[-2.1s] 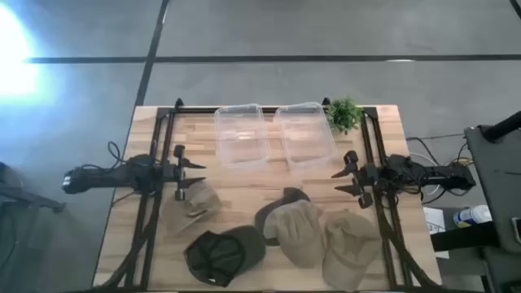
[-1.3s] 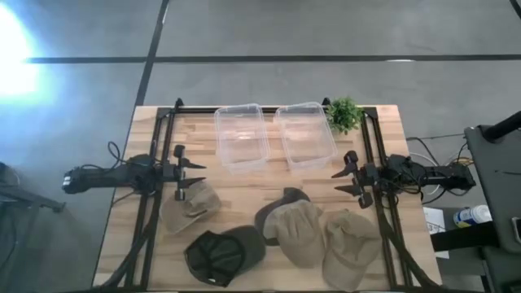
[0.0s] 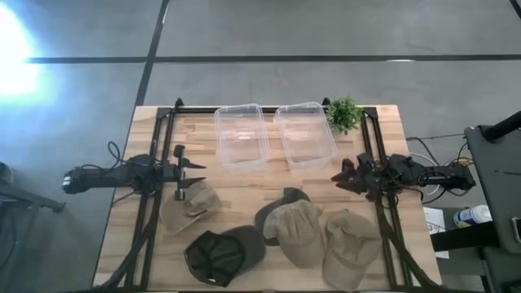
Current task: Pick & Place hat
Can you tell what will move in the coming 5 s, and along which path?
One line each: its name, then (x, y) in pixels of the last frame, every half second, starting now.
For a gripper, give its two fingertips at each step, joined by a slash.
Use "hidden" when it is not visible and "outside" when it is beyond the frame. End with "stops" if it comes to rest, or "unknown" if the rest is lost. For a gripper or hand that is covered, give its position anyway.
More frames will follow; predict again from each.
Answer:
tan cap: (190, 207) (190, 207) (190, 207) (190, 207) (190, 207) (190, 207) (190, 207) (191, 206) (194, 205) (195, 205) (199, 198)
robot's left gripper: (206, 169)/(206, 178) (206, 169)/(206, 178) (206, 169)/(206, 178) (206, 169)/(206, 178) (204, 168)/(203, 177) (200, 176)/(196, 174) (198, 196)/(198, 196) (193, 207)/(195, 212) (186, 219)/(189, 226) (187, 216)/(191, 222) (197, 221)/(197, 221)
robot's right gripper: (336, 184)/(331, 180) (332, 180)/(329, 182) (319, 231)/(324, 232) (303, 264)/(310, 264) (294, 249)/(302, 248) (284, 238)/(291, 236) (289, 239)/(296, 236) (290, 234)/(296, 230) (293, 232)/(298, 227) stops

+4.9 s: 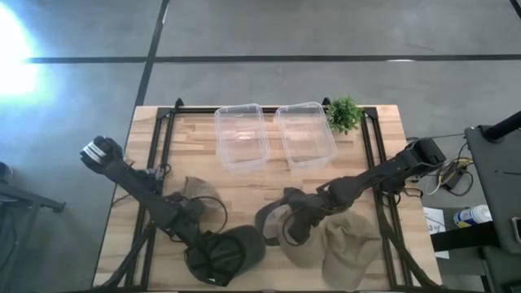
tan cap: (195, 204) (215, 173) (234, 124) (237, 134) (240, 144) (242, 150) stops
tan cap: (295, 233) (295, 233) (295, 233) (295, 233) (295, 233) (294, 231) (292, 228) (290, 225) (285, 221) (277, 215) (272, 213)
dark gray cap: (282, 216) (282, 216) (282, 216) (282, 216) (282, 216) (280, 217) (274, 221) (268, 225) (260, 223) (255, 216) (251, 217)
black cap: (224, 256) (224, 256) (224, 256) (224, 256) (224, 256) (223, 257) (222, 260) (220, 263) (217, 264) stops
robot's left gripper: (193, 219)/(193, 220) (212, 183)/(212, 183) (236, 131)/(236, 131) (237, 155)/(238, 155) (235, 140)/(240, 143) (244, 188)/(244, 194) (282, 203)/(282, 208) (269, 219)/(270, 224) (259, 223)/(261, 227) (254, 210)/(256, 214) (246, 218)/(248, 221)
robot's right gripper: (294, 232)/(298, 226) (293, 213)/(297, 207) (292, 198)/(296, 193) (296, 198)/(301, 193) (298, 201)/(303, 196) (323, 231)/(329, 227) (319, 253)/(325, 250) (304, 236)/(310, 233) (300, 220)/(306, 218) (304, 237)/(310, 236) (289, 226)/(295, 226)

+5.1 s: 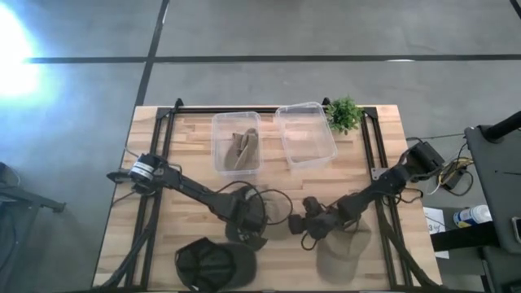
tan cap: (242, 150) (242, 150) (242, 150) (241, 151) (241, 151) (237, 153) (228, 156) stops
tan cap: (271, 212) (272, 212) (268, 203) (257, 179) (247, 156) (237, 145) (229, 152) stops
tan cap: (343, 245) (337, 241) (333, 238) (332, 238) (332, 238) (331, 238) (331, 238) (331, 238) (331, 238) (317, 234) (309, 239)
clear plastic bin: (236, 145) (236, 145) (236, 145) (236, 145) (236, 146) (232, 147) (223, 150) stops
robot's left gripper: (246, 219)/(248, 222) (251, 221)/(253, 225) (254, 208)/(256, 212) (232, 183)/(234, 188) (212, 166)/(214, 170) (210, 166)/(212, 169) (210, 170)/(213, 173) (229, 183)/(230, 187) (264, 200)/(265, 204) (262, 203)/(263, 207) (260, 203)/(262, 207)
robot's right gripper: (288, 225)/(293, 224) (276, 218)/(280, 216) (282, 216)/(282, 216) (283, 186)/(283, 186) (256, 142)/(256, 142) (239, 154)/(240, 153) (230, 146)/(236, 142) (285, 184)/(291, 173) (324, 235)/(334, 228) (295, 224)/(304, 219) (285, 249)/(287, 243)

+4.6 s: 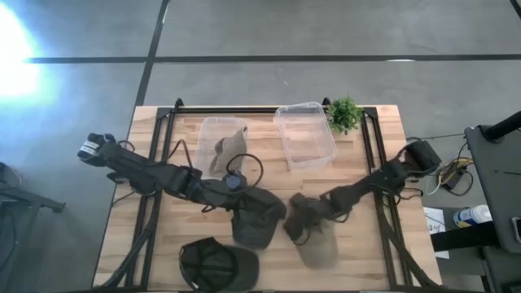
tan cap: (313, 234) (308, 241) (305, 243) (301, 243) (296, 242) (295, 239) (292, 231) (291, 222) (286, 188) (254, 146) (229, 144)
dark gray cap: (256, 216) (248, 218) (243, 220) (235, 221) (227, 221) stops
black cap: (219, 265) (215, 268) (214, 269) (211, 271) (206, 273) stops
robot's left gripper: (260, 201)/(261, 205) (262, 207)/(264, 211) (288, 224)/(289, 229) (281, 224)/(281, 228) (268, 231)/(270, 234) (269, 231)/(271, 235) (273, 233)/(274, 236) (279, 225)/(280, 229) (264, 180)/(265, 184) (217, 142)/(219, 146) (217, 153)/(218, 156)
robot's right gripper: (284, 230)/(290, 224) (290, 243)/(294, 237) (339, 267)/(347, 264) (346, 284)/(355, 280) (321, 270)/(329, 268) (318, 268)/(325, 267) (299, 243)/(304, 243) (298, 233)/(300, 233) (301, 212)/(301, 212) (264, 142)/(264, 142) (237, 155)/(237, 155)

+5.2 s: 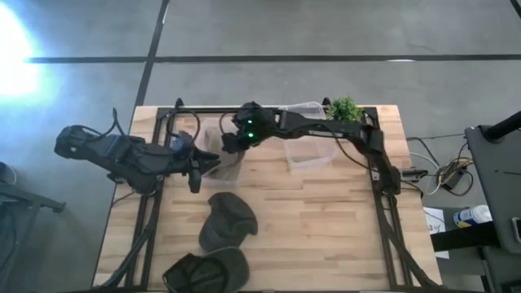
tan cap: (225, 157) (223, 157) (221, 157) (221, 157) (221, 157) (221, 155) (221, 152) (221, 148) stops
dark gray cap: (227, 221) (227, 221) (227, 221) (227, 221) (228, 219) (230, 215) (234, 209) (237, 203) stops
black cap: (206, 273) (206, 273) (206, 273) (206, 273) (207, 271) (213, 265) (220, 259) (227, 252) (234, 251) (237, 250) (238, 249)
robot's left gripper: (218, 156)/(220, 160) (210, 159)/(212, 163) (197, 206)/(197, 210) (187, 261)/(187, 265) (206, 269)/(207, 273) (237, 235)/(238, 238) (228, 243)/(230, 247) (220, 247)/(222, 251) (228, 250)/(230, 254) (229, 248)/(231, 251) (232, 245)/(234, 248)
robot's right gripper: (224, 149)/(224, 149) (213, 147)/(219, 145) (255, 180)/(258, 171) (248, 226)/(248, 218) (243, 247)/(241, 239) (250, 249)/(250, 241) (252, 235)/(253, 227) (272, 241)/(276, 236) (264, 241)/(269, 241) (280, 237)/(286, 236) (274, 246)/(280, 246)

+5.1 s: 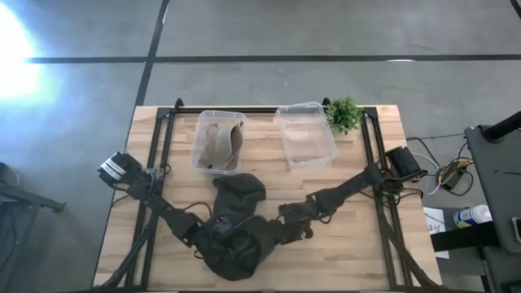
black cap: (239, 248) (242, 247) (250, 251) (264, 205) (298, 122) (295, 139) (293, 153) (291, 155) (290, 156) (286, 161) (284, 162)
clear plastic bin: (305, 136) (305, 136) (305, 136) (305, 136) (304, 138) (298, 146) (294, 153) (292, 155) stops
robot's left gripper: (233, 245)/(235, 249) (247, 243)/(249, 246) (259, 236)/(260, 239) (241, 185)/(242, 189) (234, 189)/(236, 193) (224, 204)/(226, 207) (223, 209)/(225, 212) (220, 222)/(223, 226) (217, 234)/(220, 236) (215, 248)/(218, 251) (215, 248)/(217, 251)
robot's right gripper: (273, 244)/(280, 244) (269, 237)/(274, 237) (272, 238)/(272, 238) (285, 189)/(285, 189) (323, 122)/(323, 122) (329, 141)/(329, 141) (310, 153)/(315, 151) (304, 153)/(314, 147) (314, 124)/(322, 124) (292, 144)/(296, 142) (283, 165)/(286, 164)

